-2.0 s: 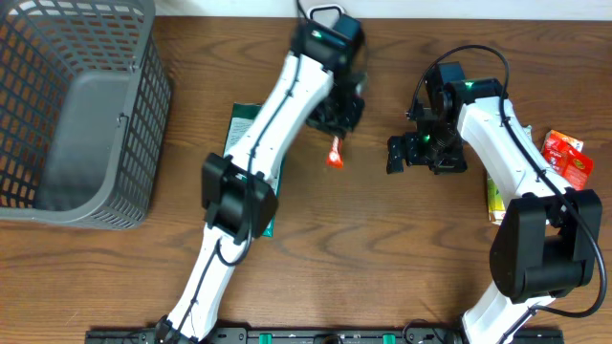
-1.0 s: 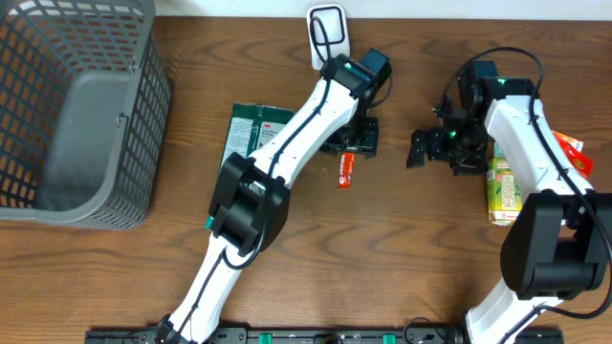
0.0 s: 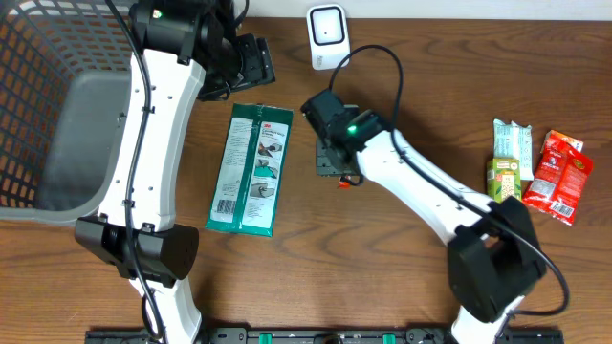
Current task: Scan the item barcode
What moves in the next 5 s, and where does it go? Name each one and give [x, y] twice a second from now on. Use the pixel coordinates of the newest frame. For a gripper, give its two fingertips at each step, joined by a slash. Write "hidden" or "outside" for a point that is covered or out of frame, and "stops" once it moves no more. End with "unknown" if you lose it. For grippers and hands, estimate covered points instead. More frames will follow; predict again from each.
thin red sachet: [349, 154] [350, 155] [351, 155] [360, 141] [372, 109] [352, 67] [333, 25] [349, 37] [390, 46] [509, 65] [537, 147]
robot's right gripper: [331, 162]/[350, 161] [339, 169]/[350, 169] [350, 170]/[352, 170] [351, 161]/[351, 161] [387, 113]/[387, 113] [357, 54]/[357, 54] [331, 39]/[331, 39] [328, 58]/[328, 58] [401, 45]/[401, 45] [509, 88]/[509, 88] [539, 154]/[540, 154]

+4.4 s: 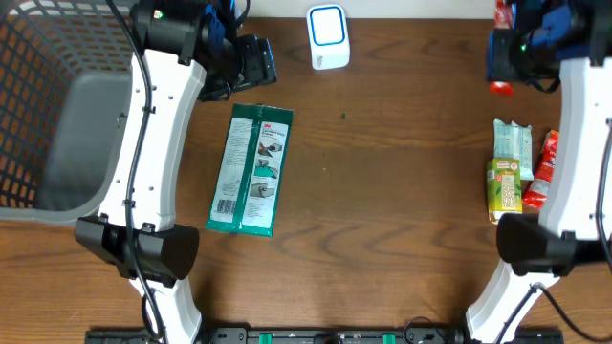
thin red sachet: [502, 46] [537, 143] [537, 162] [536, 170] stops
green 3M pouch: [251, 170] [251, 170] [251, 170] [251, 170] [251, 170] [251, 170] [251, 170] [251, 170] [252, 170] [280, 177] [294, 180]
robot's left gripper: [226, 85]/[268, 76] [226, 85]/[268, 76] [226, 85]/[268, 76] [226, 85]/[268, 76] [217, 92]/[269, 83] [215, 125]/[217, 125] [216, 155]/[218, 154] [219, 170]/[223, 169] [220, 172]/[225, 171] [253, 180]/[260, 179] [264, 180]/[273, 179]
robot's right gripper: [498, 69]/[498, 69] [535, 148]/[535, 148] [514, 158]/[551, 154] [409, 115]/[445, 117] [329, 136]/[359, 134] [314, 155]/[343, 158] [301, 169]/[328, 171] [295, 170]/[319, 171] [284, 176]/[303, 179] [283, 184]/[299, 186] [292, 190]/[295, 191]

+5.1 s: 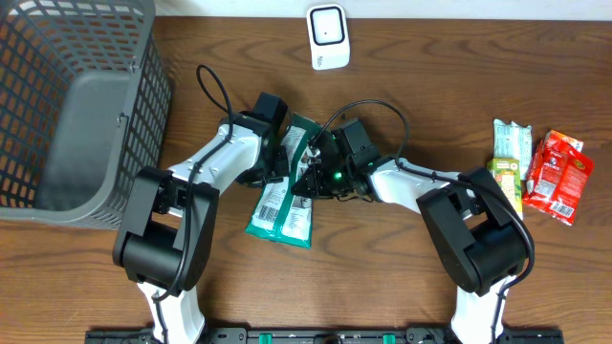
green 3M pouch: [295, 181] [303, 185] [348, 160] [365, 154] hidden hidden [314, 2] [303, 13] [307, 21] [327, 25] [361, 47]
robot's left gripper: [265, 180]/[274, 179] [247, 163]/[255, 162] [195, 150]/[222, 146] [177, 151]/[222, 143] stops
robot's right gripper: [294, 191]/[294, 191] [301, 196]/[301, 196] [342, 178]/[342, 177] [364, 173]/[364, 173] [379, 47]/[379, 47] outside outside [309, 22]/[309, 22] [304, 31]/[304, 31] [311, 24]/[311, 24] [382, 44]/[382, 44]

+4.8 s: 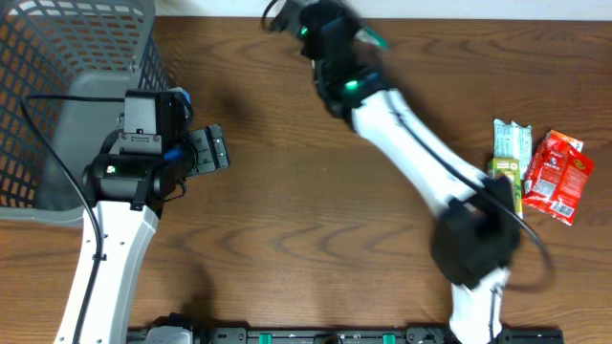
green 3M pouch: [339, 27] [393, 78] [447, 130] [453, 141] [446, 142] stops
robot's right gripper: [340, 11]/[340, 11] [425, 125]/[425, 125] [458, 151]/[461, 150] [444, 154]/[483, 147] [411, 134]/[421, 134] [408, 168]/[420, 168] [397, 158]/[438, 153] [397, 146]/[441, 139] [397, 146]/[442, 139] [422, 119]/[477, 110] [468, 163]/[536, 158]

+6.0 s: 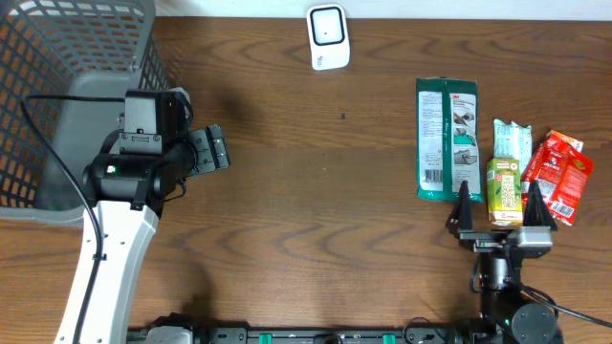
robot's left gripper: [176, 151]/[221, 143] [176, 151]/[221, 143] [176, 151]/[221, 143] [176, 151]/[221, 143] [176, 151]/[221, 143] [172, 150]/[219, 142] [105, 184]/[164, 174] [97, 255]/[156, 246] [98, 217]/[156, 211] [117, 182]/[170, 181] [138, 180]/[186, 178]
robot's right gripper: [466, 182]/[527, 181] [447, 189]/[502, 188] [442, 195]/[494, 194] stops

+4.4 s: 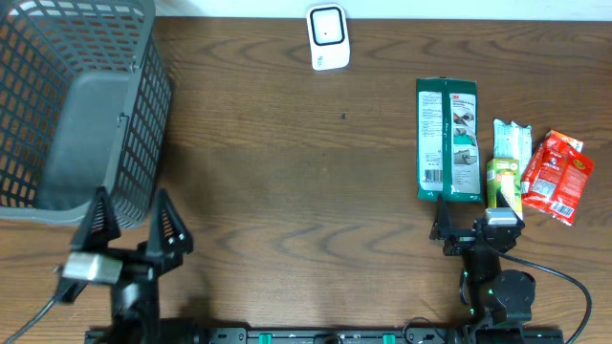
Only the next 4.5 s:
robot's left gripper: [105, 185]/[161, 186] [135, 179]/[183, 178] [154, 188]/[197, 183] [162, 196]/[205, 192] stops

